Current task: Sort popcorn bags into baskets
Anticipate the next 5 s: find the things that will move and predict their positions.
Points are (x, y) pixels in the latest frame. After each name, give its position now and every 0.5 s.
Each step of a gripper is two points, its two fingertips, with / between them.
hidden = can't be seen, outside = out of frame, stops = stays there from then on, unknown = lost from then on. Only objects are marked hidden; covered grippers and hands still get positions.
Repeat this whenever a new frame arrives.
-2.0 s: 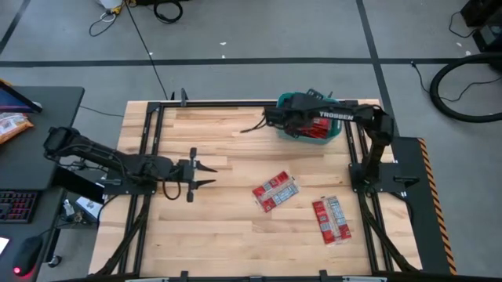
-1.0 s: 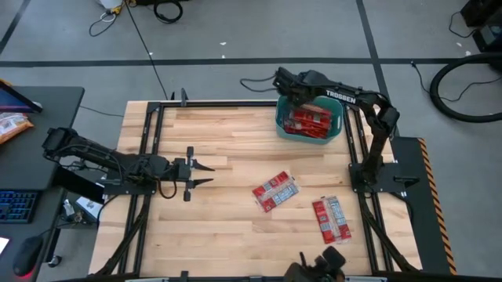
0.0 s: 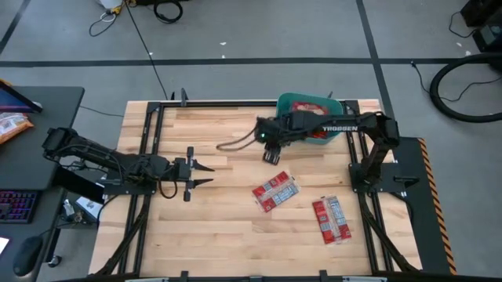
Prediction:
red popcorn bag: (275, 191) (275, 191) (275, 191) (272, 187) (268, 181) (267, 178) (267, 178) (267, 178) (264, 177) (265, 183) (266, 183)
robot's left gripper: (215, 171)/(214, 179) (215, 171)/(214, 179) (217, 172)/(216, 180) (232, 172)/(231, 179) (236, 175)/(236, 182) (242, 181)/(242, 188) (259, 188)/(257, 200) (261, 184)/(259, 194) (255, 186)/(255, 187) stops
robot's right gripper: (269, 146)/(272, 138) (257, 179)/(258, 171) (265, 210)/(265, 201) (280, 200)/(279, 193) (266, 177)/(267, 170) (275, 181)/(277, 175) (290, 179)/(293, 174) (291, 183)/(294, 178) (285, 189)/(288, 183) (273, 194)/(275, 186) (271, 192)/(274, 182)

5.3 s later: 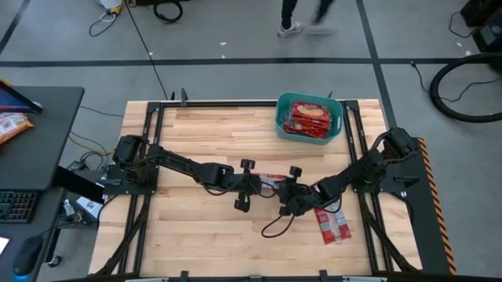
red popcorn bag: (266, 182) (267, 180) (279, 163) (293, 132) (304, 112) (309, 112) (313, 112) stops
robot's left gripper: (258, 185)/(258, 185) (256, 179)/(256, 186) (246, 177)/(246, 185) (236, 178)/(236, 186) (229, 177)/(228, 185) (218, 176)/(217, 185) (217, 178)/(215, 187) (217, 176)/(216, 184) (215, 168)/(215, 177) (211, 165)/(212, 174) (212, 165)/(213, 174)
robot's right gripper: (272, 188)/(274, 181) (273, 184)/(274, 183) (283, 170)/(284, 169) (296, 141)/(297, 140) (303, 117)/(304, 116) (313, 114)/(314, 111) (304, 136)/(307, 131) (296, 192)/(298, 187) (307, 230)/(309, 227) (330, 234)/(332, 231) (340, 219)/(342, 217)

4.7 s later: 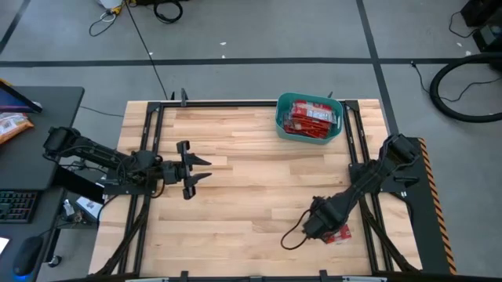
red popcorn bag: (332, 220) (330, 219) (283, 183) (282, 181) (281, 179) (268, 179) (264, 179) (253, 191) (250, 195) stops
robot's left gripper: (211, 164)/(212, 174) (212, 165)/(213, 174) (212, 166)/(213, 175) (220, 165)/(221, 174) (245, 161)/(246, 169) (242, 179)/(240, 186) (241, 190)/(239, 198) (242, 195)/(239, 203) (239, 201)/(235, 207) (242, 191)/(237, 196) (240, 192)/(237, 194)
robot's right gripper: (338, 226)/(340, 223) (334, 218)/(336, 216) (289, 188)/(291, 185) (297, 192)/(299, 189) (307, 177)/(308, 175) (282, 194)/(283, 191) (273, 186)/(274, 184) (262, 194)/(262, 191) (258, 196)/(259, 194) (258, 197)/(259, 194) (254, 199)/(254, 197)

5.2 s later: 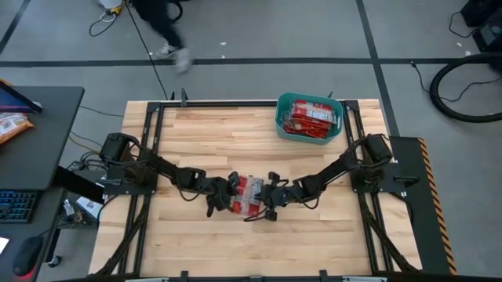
red popcorn bag: (247, 196) (246, 195) (245, 192) (248, 190) (254, 186) (270, 156) (293, 120) (304, 108) (307, 109) (310, 109) (312, 109)
robot's left gripper: (239, 194)/(238, 194) (238, 191)/(238, 191) (236, 187)/(236, 187) (239, 185)/(239, 185) (241, 186)/(241, 186) (231, 169)/(230, 178) (226, 170)/(225, 178) (227, 169)/(226, 177) (227, 169)/(226, 178) (223, 173)/(222, 181) (205, 164)/(204, 171)
robot's right gripper: (255, 199)/(255, 196) (258, 204)/(258, 201) (258, 204)/(259, 194) (259, 201)/(260, 191) (258, 191)/(258, 188) (279, 159)/(280, 157) (303, 120)/(304, 119) (314, 108)/(315, 106) (311, 112)/(313, 106) (306, 119)/(311, 113) (292, 146)/(297, 140)

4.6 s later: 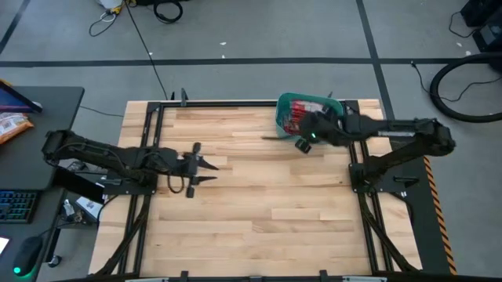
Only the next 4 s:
robot's left gripper: (220, 171)/(219, 179) (201, 162)/(201, 169) (190, 156)/(189, 163) stops
robot's right gripper: (302, 125)/(308, 118) (292, 148)/(296, 142) (297, 150)/(300, 145) (300, 161)/(301, 155) stops

